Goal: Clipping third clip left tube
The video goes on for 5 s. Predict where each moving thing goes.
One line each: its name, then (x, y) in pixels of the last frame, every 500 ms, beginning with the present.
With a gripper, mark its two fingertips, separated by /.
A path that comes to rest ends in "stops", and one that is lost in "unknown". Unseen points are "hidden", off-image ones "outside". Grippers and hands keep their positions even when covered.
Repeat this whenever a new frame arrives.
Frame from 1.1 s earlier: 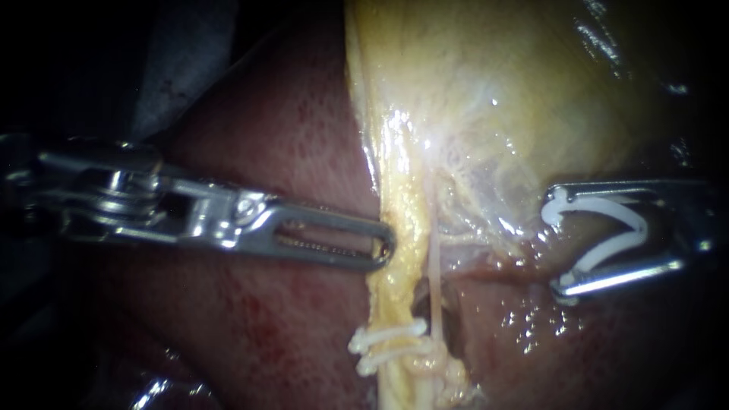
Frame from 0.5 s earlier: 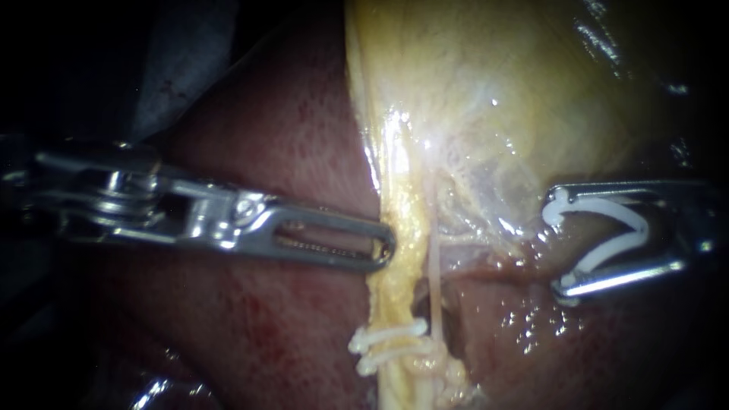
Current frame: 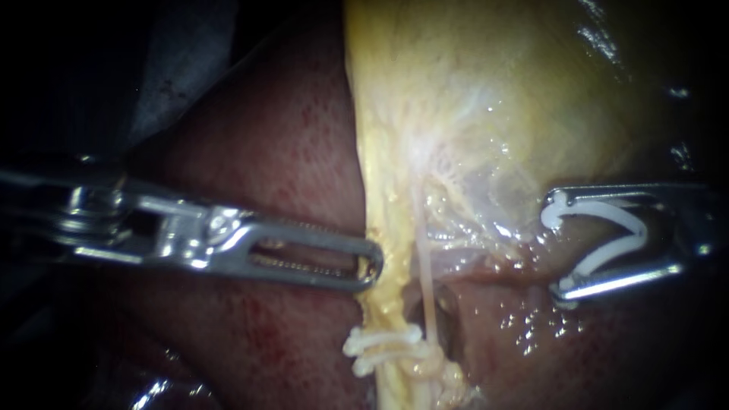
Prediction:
white surgical clip: (595, 245) (554, 263) (514, 281) (476, 297) (439, 311) (406, 317) (376, 325) (364, 329) (366, 341) (365, 333) (363, 324)
right gripper: (547, 196)/(555, 300) (508, 218)/(511, 318) (470, 239)/(468, 337) (435, 256)/(431, 348) (401, 271)/(395, 358) (370, 282)/(362, 364) (340, 293)/(335, 372) (326, 299)/(321, 374) (327, 310)/(322, 390) (326, 302)/(320, 378) (325, 294)/(318, 367)

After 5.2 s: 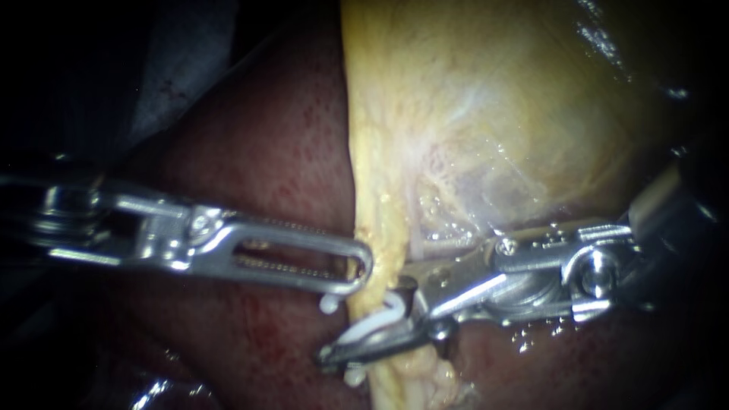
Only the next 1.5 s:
white surgical clip: (362, 321) (362, 313) (362, 304) (362, 296)
right gripper: (325, 290)/(317, 362) (323, 292)/(316, 345) (322, 293)/(316, 329) (321, 295)/(316, 312)

